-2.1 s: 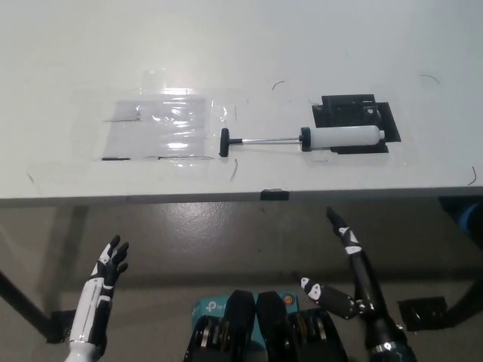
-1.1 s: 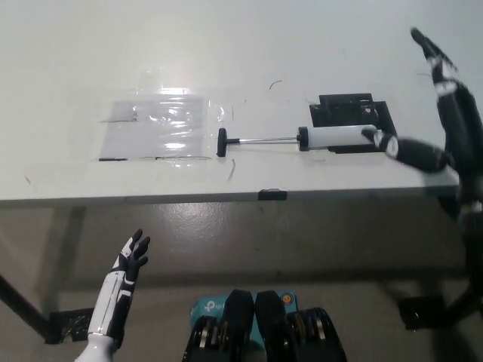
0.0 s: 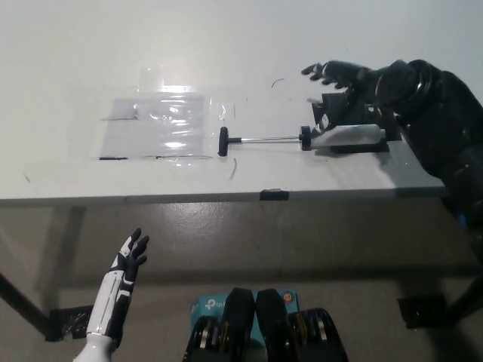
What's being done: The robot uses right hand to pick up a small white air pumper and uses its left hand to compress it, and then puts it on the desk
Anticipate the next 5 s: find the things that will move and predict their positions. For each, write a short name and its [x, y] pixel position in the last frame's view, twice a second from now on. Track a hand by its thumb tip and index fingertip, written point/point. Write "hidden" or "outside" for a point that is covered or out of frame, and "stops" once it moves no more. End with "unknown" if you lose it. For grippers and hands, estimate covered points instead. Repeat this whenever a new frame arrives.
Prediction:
small white air pump: [312, 138] [312, 138] [312, 138] [313, 136] [315, 127] [315, 108] [312, 79] [300, 88] [283, 140] [264, 175] [264, 195]
left robot hand: [133, 259]/[139, 229] [134, 259]/[140, 228] [132, 259]/[138, 228] [130, 259]/[136, 227] [129, 258]/[134, 227] [128, 257]/[133, 225] [128, 256]/[133, 223] [122, 253]/[128, 218] [96, 222]/[105, 177] [65, 169]/[78, 109] [69, 175]/[92, 102]
right robot hand: [310, 137]/[303, 72] [329, 167]/[321, 108] [336, 164]/[325, 106] [332, 162]/[323, 108] [332, 145]/[328, 105] [337, 132]/[331, 95] [336, 108]/[327, 71] [323, 113]/[307, 75] [312, 163]/[288, 125] [303, 194]/[267, 154] [301, 213]/[259, 176]

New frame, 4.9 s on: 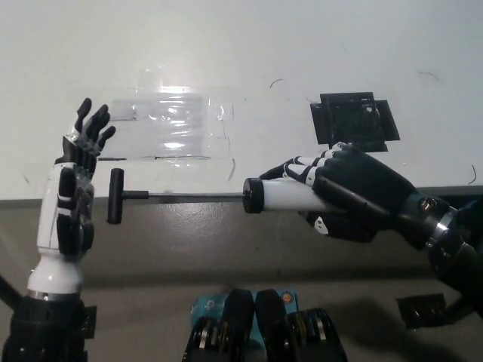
small white air pump: [264, 195] [263, 192] [261, 196] [256, 205] [263, 209] [274, 201] [302, 172] [324, 112] [330, 109] [343, 121] [349, 126]
left robot hand: [67, 170]/[88, 100] [78, 198]/[110, 112] [96, 202]/[125, 117] [147, 220]/[165, 136] [186, 228]/[193, 149] [180, 232]/[184, 160] [127, 242]/[136, 174] [128, 288]/[138, 226] [134, 309]/[144, 253] [134, 306]/[144, 251] [136, 286]/[145, 228]
right robot hand: [301, 213]/[260, 177] [298, 211]/[255, 170] [291, 214]/[251, 174] [275, 222]/[242, 186] [275, 225]/[243, 190] [284, 217]/[239, 177] [311, 189]/[275, 153] [332, 131]/[309, 86] [334, 122]/[317, 76] [327, 113]/[316, 44] [322, 162]/[329, 79]

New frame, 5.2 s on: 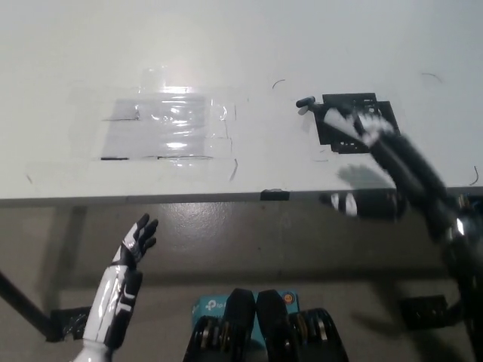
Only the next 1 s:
left robot hand: [137, 272]/[146, 214] [125, 254]/[132, 200] [120, 255]/[126, 207]
right robot hand: [321, 198]/[337, 110] [327, 228]/[354, 150] [305, 251]/[336, 164]

